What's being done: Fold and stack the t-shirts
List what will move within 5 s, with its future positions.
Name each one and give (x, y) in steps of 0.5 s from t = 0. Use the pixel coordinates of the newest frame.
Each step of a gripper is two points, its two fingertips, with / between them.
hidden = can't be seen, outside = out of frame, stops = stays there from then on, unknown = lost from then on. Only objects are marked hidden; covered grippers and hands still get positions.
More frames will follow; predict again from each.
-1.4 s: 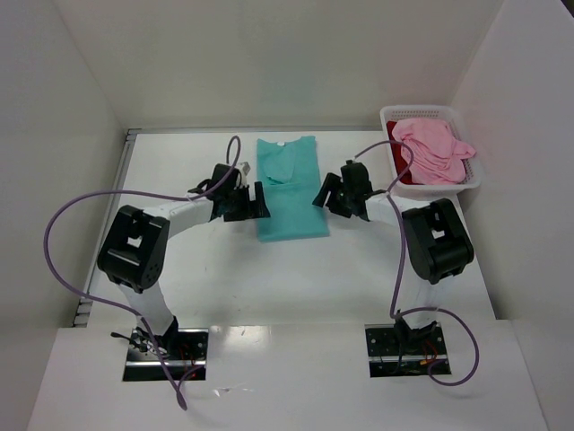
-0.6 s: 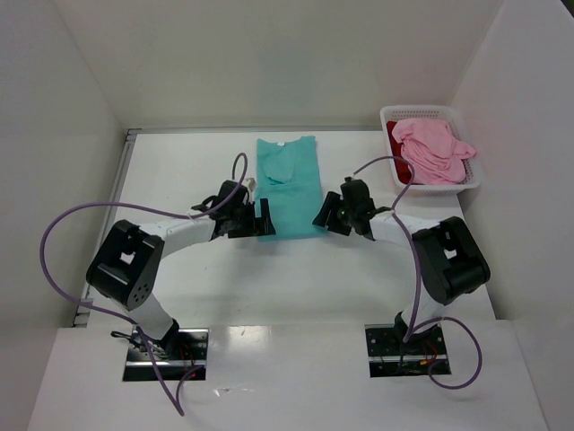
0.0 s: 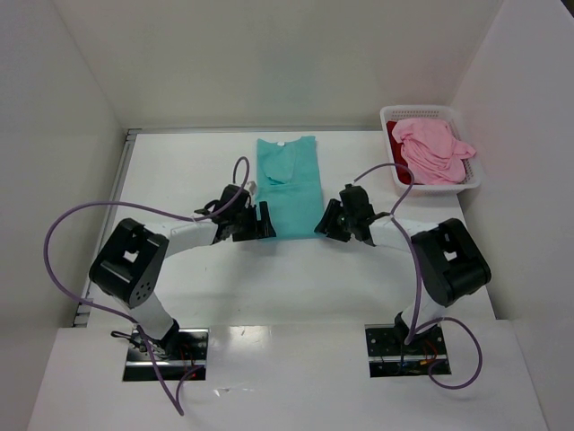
teal t-shirt: (291, 189) (289, 194) (288, 198) (286, 203) (283, 211) (280, 207) (279, 202) (278, 199) (273, 191) stops
robot's left gripper: (255, 237)/(275, 234) (263, 237)/(269, 237) (264, 240)/(264, 240) (262, 247)/(262, 247) (255, 242)/(255, 242) (251, 212)/(251, 212) (249, 191)/(249, 191) (250, 185)/(250, 185) (246, 175)/(246, 175) (242, 172)/(242, 172) (244, 182)/(244, 182)
robot's right gripper: (315, 229)/(327, 234) (320, 233)/(321, 234) (313, 237)/(313, 237) (321, 238)/(321, 238) (324, 234)/(324, 234) (315, 205)/(315, 205) (305, 177)/(305, 177) (304, 174)/(304, 174) (302, 170)/(302, 170) (303, 169)/(303, 169) (303, 181)/(303, 181)

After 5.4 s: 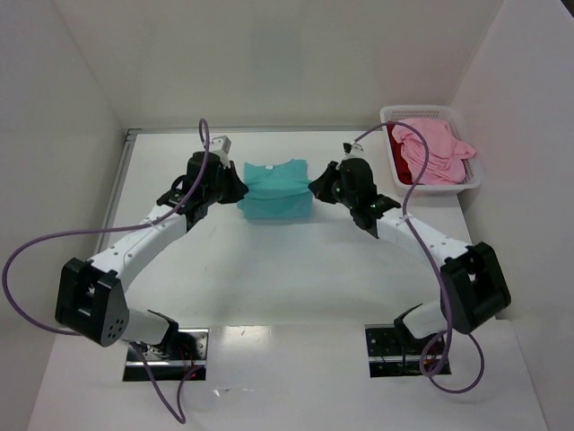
teal t-shirt: (274, 190) (274, 196) (280, 204) (277, 201) stops
robot's left gripper: (247, 188)/(247, 188) (245, 202)/(245, 202) (246, 195)/(246, 195) (242, 186)/(242, 186) (229, 188)/(242, 183) (232, 178)/(251, 172) (258, 200)/(258, 200) (251, 197)/(253, 196) (253, 174)/(256, 173) (248, 185)/(248, 185) (238, 189)/(249, 183)
robot's right gripper: (310, 185)/(310, 185) (303, 202)/(303, 202) (312, 186)/(312, 186) (305, 170)/(305, 170) (294, 169)/(306, 173) (299, 157)/(311, 161) (302, 187)/(302, 187) (310, 199)/(310, 199) (310, 163)/(311, 163) (299, 179)/(299, 179) (309, 174)/(309, 174)

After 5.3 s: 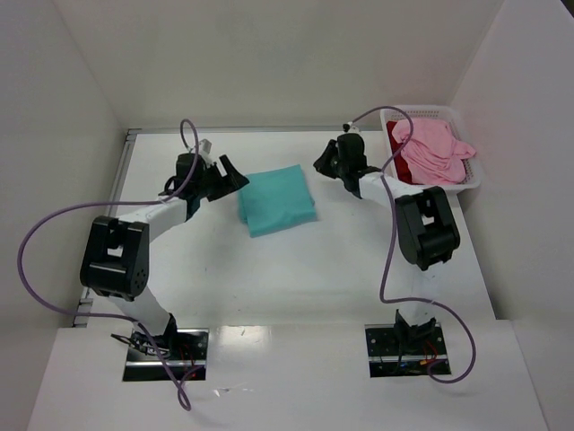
teal t-shirt: (277, 200) (277, 200) (277, 200) (277, 200) (276, 200) (275, 199) (275, 199) (275, 199) (275, 199) (277, 199) (266, 196)
robot's left gripper: (230, 189)/(248, 181) (255, 215)/(265, 213) (265, 224)/(268, 223) (261, 225)/(264, 225) (260, 204)/(270, 202) (250, 216)/(262, 213) (230, 197)/(251, 190) (236, 205)/(254, 198) (243, 200)/(260, 192) (249, 199)/(253, 197) (239, 194)/(239, 194)
robot's right gripper: (314, 164)/(318, 165) (309, 189)/(309, 189) (310, 204)/(310, 204) (316, 180)/(316, 180) (299, 200)/(299, 200) (306, 207)/(306, 207) (306, 183)/(315, 185) (305, 186)/(318, 188) (307, 185)/(322, 186) stops

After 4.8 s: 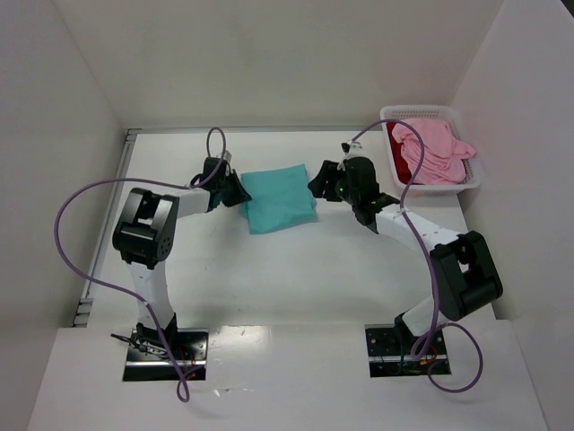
teal t-shirt: (279, 198) (253, 193) (216, 184) (193, 172) (173, 164) stops
robot's left gripper: (249, 198)/(249, 198) (225, 189)/(225, 189) (187, 180)/(187, 180) (164, 164)/(164, 164) (143, 158)/(147, 157) (132, 150)/(152, 145) (138, 140)/(163, 136) (137, 129)/(163, 122) (152, 146)/(179, 143) (132, 159)/(160, 147) (153, 180)/(177, 167)
robot's right gripper: (309, 185)/(323, 186) (310, 182)/(324, 184) (315, 181)/(329, 183) (316, 180)/(331, 183) (318, 179)/(332, 182) (319, 180)/(334, 183) (329, 173)/(343, 175) (327, 176)/(343, 179) (328, 176)/(345, 179) stops

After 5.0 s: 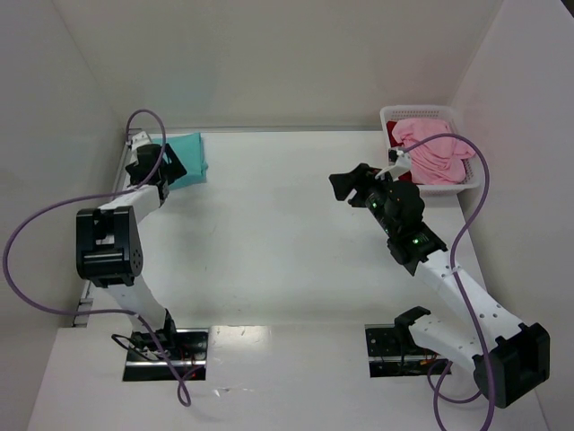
robot's left gripper: (153, 180)/(177, 167) (162, 183)/(183, 169) (150, 186)/(170, 171) (146, 186)/(167, 171) (147, 181)/(169, 168) (176, 177)/(200, 168) (187, 179)/(208, 171) (190, 156)/(213, 149) (194, 175)/(214, 168) (196, 183)/(217, 176) (192, 165)/(215, 157)

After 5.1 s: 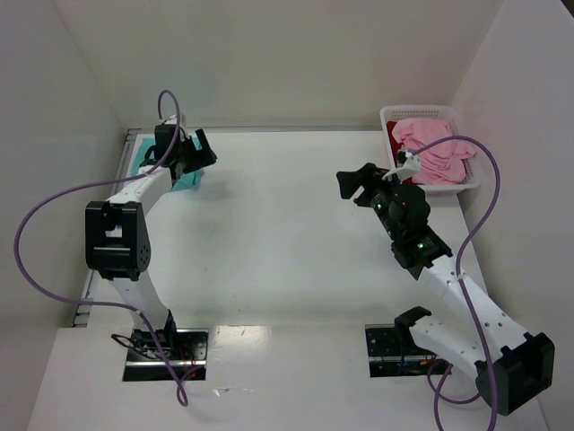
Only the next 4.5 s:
robot's left gripper: (192, 165)/(215, 157) (188, 184)/(211, 175) (181, 189)/(203, 179) (170, 189)/(192, 178) (170, 181)/(192, 171) (174, 185)/(197, 175) (200, 171)/(227, 164) (225, 172)/(251, 171) (237, 166)/(262, 170) (236, 164)/(262, 167)
robot's right gripper: (339, 172)/(359, 176) (340, 171)/(361, 175) (339, 175)/(360, 178) (339, 175)/(359, 179) (337, 176)/(358, 180) (336, 176)/(359, 181) (337, 167)/(364, 176) (361, 149)/(387, 162) (417, 144)/(441, 163) (415, 135)/(438, 154)

